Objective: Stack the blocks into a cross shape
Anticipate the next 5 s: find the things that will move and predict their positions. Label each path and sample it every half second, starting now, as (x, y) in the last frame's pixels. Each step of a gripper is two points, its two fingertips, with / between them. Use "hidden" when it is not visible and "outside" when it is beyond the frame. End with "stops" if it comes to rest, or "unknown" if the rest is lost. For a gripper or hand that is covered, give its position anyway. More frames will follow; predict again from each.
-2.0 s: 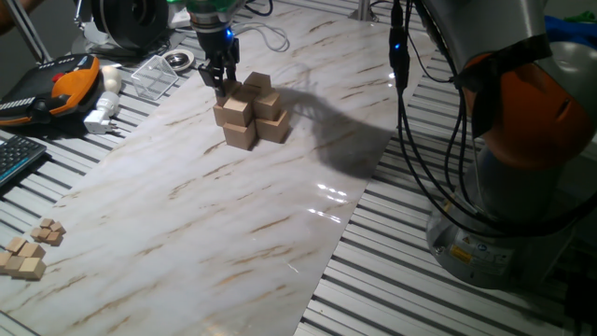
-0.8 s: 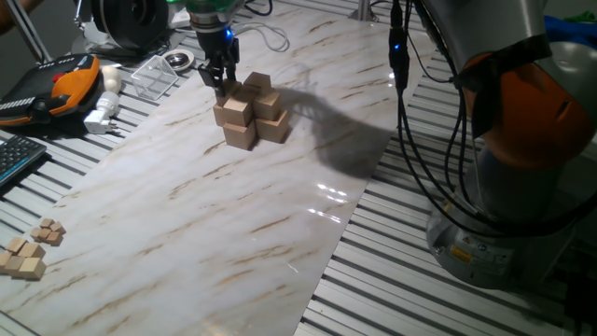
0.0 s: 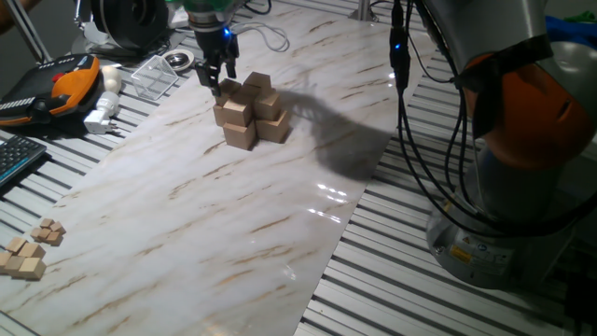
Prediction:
gripper: (216, 94)/(231, 78) (202, 87)/(216, 72) (191, 82)/(196, 77) (187, 86)/(187, 86) (182, 99)/(182, 99) stops

